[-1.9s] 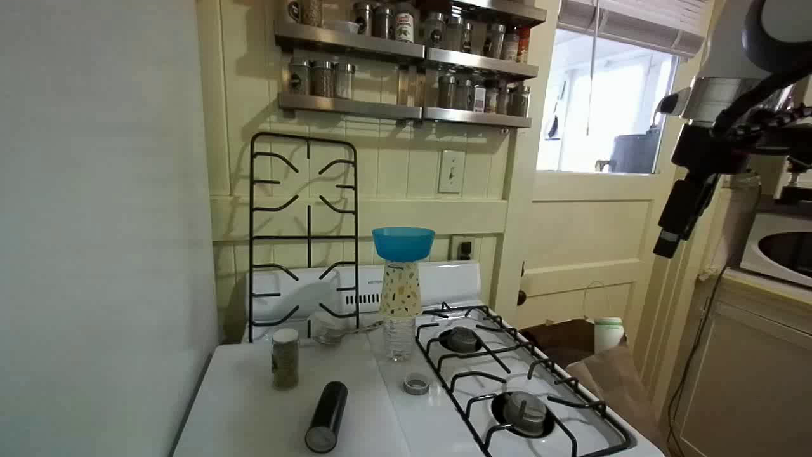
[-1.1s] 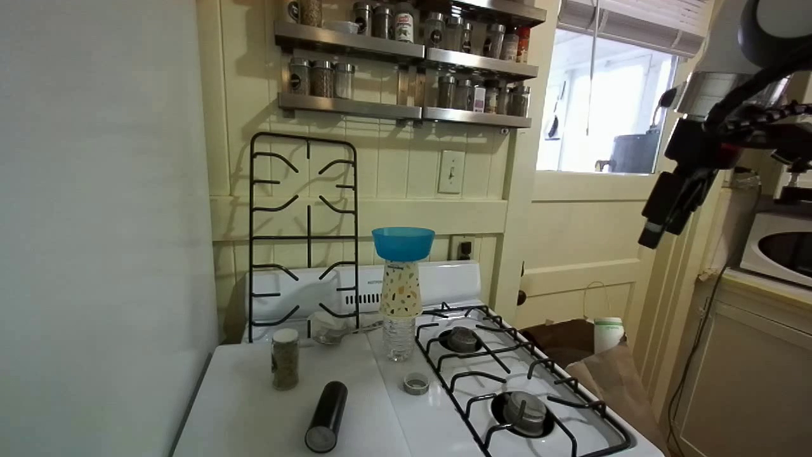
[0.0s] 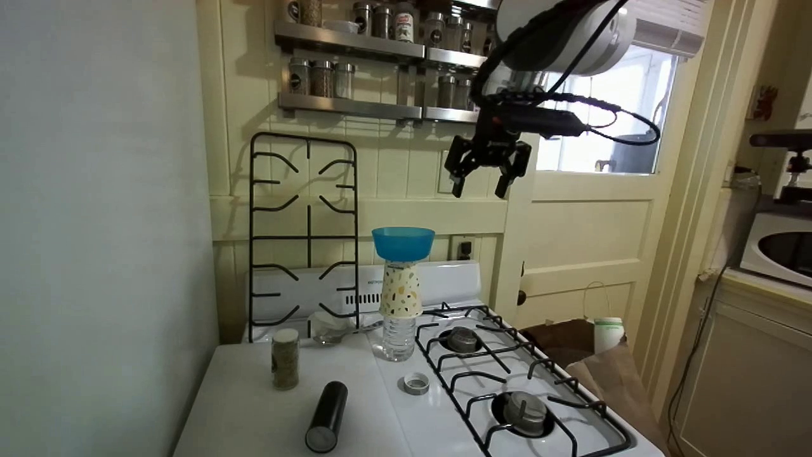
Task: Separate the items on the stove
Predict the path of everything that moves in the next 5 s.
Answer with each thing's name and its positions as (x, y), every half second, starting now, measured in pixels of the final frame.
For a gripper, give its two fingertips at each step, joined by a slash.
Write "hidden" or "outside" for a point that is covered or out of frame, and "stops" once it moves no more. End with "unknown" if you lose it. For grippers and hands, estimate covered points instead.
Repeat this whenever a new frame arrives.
blue plastic bowl: (403, 244) (403, 244) (403, 244) (403, 244) (398, 242) (404, 218) (444, 224) (470, 273) (468, 308) stops
gripper: (497, 196)/(458, 196) (482, 195)/(444, 196) (464, 226)/(426, 226) (443, 233)/(414, 233) (427, 242)/(420, 242) (423, 218)/(421, 218) (472, 217)/(471, 216) (495, 275)/(494, 275) (495, 305)/(490, 304) (488, 287)/(461, 282) (487, 237)/(445, 232)

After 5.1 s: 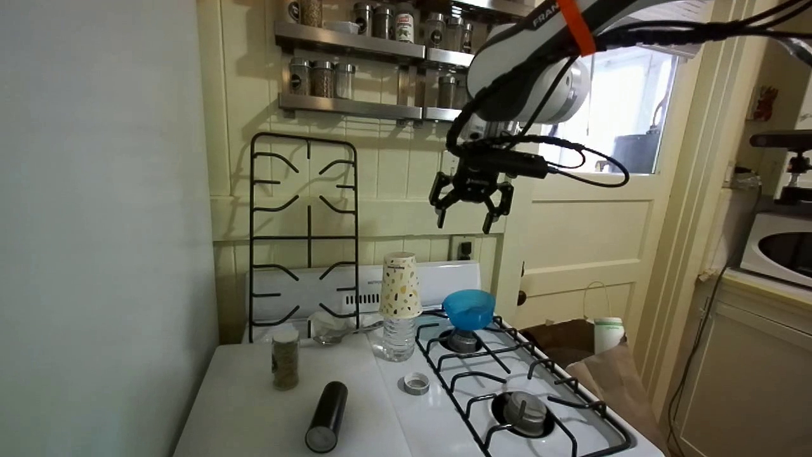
speckled paper cup: (401, 286) (401, 286) (401, 286) (406, 280) (405, 250) (408, 204) (453, 217) (464, 254) (464, 269) (466, 281) (467, 296)
gripper: (483, 232)/(441, 227) (444, 233)/(406, 231) (417, 254)/(380, 255) (409, 257)/(385, 260) (413, 229)/(390, 229) (416, 180)/(392, 175) (469, 192)/(446, 186) (477, 238)/(455, 233) (476, 251)/(454, 245) (478, 262)/(456, 256) (487, 265)/(454, 256)

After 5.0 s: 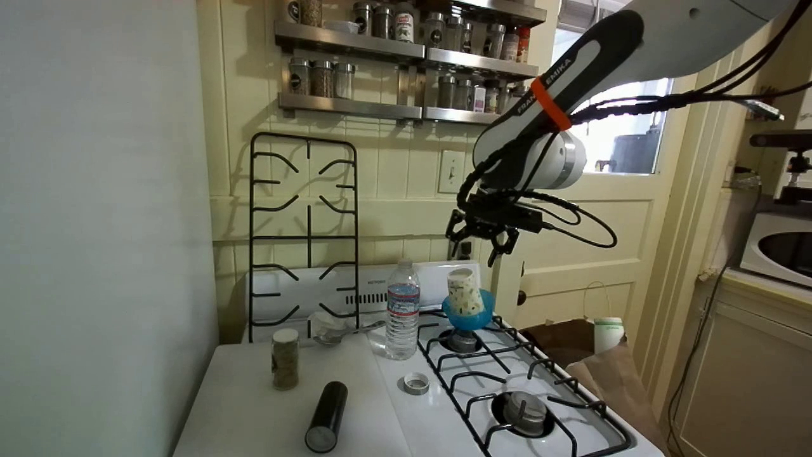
clear plastic water bottle: (402, 312) (402, 312) (402, 312) (402, 312) (402, 312) (402, 312) (402, 312) (398, 301) (426, 274) (491, 280) (526, 296)
gripper: (487, 265)/(454, 256) (473, 244)/(435, 236) (431, 241)/(391, 232) (433, 261)/(395, 257) (427, 263)/(397, 265) (422, 260)/(396, 263) (413, 264)/(399, 266) (403, 254)/(390, 256) (438, 220)/(424, 221) (520, 223)/(504, 221) (528, 233)/(512, 231)

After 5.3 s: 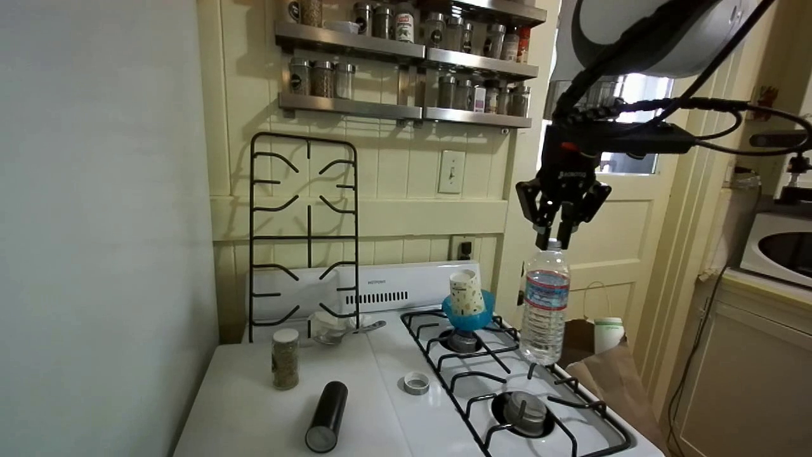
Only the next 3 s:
clear plastic water bottle: (546, 305) (559, 317) (547, 330) (534, 340) (530, 345) (530, 352) (529, 359)
gripper: (558, 246)/(541, 247) (572, 256)/(555, 259) (555, 268)/(538, 269) (545, 280)/(528, 282) (543, 284)/(527, 286) (547, 289)/(530, 291) (545, 301)/(528, 302)

